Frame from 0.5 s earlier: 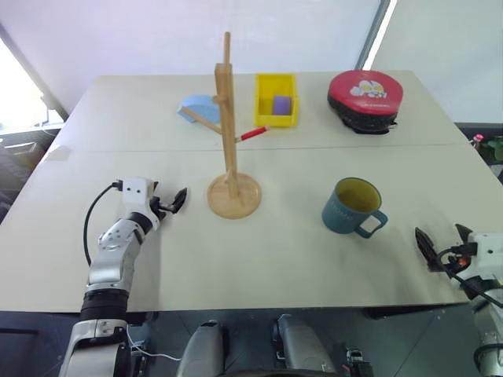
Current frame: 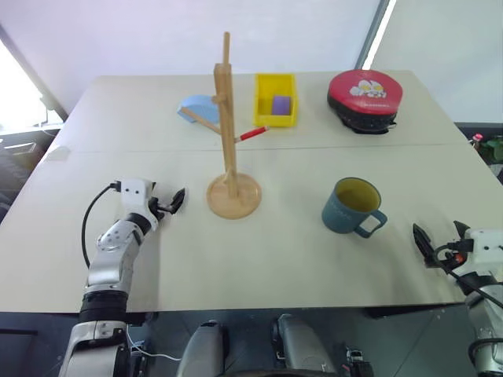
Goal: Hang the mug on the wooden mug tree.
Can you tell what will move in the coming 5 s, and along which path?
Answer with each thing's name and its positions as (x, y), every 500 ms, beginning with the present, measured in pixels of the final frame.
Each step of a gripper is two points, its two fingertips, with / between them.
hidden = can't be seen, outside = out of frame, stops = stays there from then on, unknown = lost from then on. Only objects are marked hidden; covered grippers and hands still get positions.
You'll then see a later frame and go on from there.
teal mug with yellow interior: (353, 207) (353, 207) (353, 207) (353, 206) (355, 206) (341, 228) (290, 180) (276, 159) (261, 153) (258, 157) (259, 164)
left gripper: (155, 182)/(185, 188) (195, 193)/(219, 210) (235, 203)/(254, 232) (265, 208)/(279, 246) (271, 214)/(284, 253) (263, 212)/(277, 250) (215, 190)/(233, 218) (194, 173)/(215, 197) (186, 163)/(209, 188) (187, 158)/(210, 183) (186, 158)/(209, 181)
right gripper: (413, 223)/(454, 221) (395, 226)/(433, 222) (376, 228)/(413, 223) (365, 225)/(400, 220) (367, 221)/(391, 219) (358, 229)/(369, 225) (310, 163)/(314, 152) (292, 142)/(295, 130) (277, 136)/(277, 123) (272, 138)/(275, 122) (267, 136)/(277, 105)

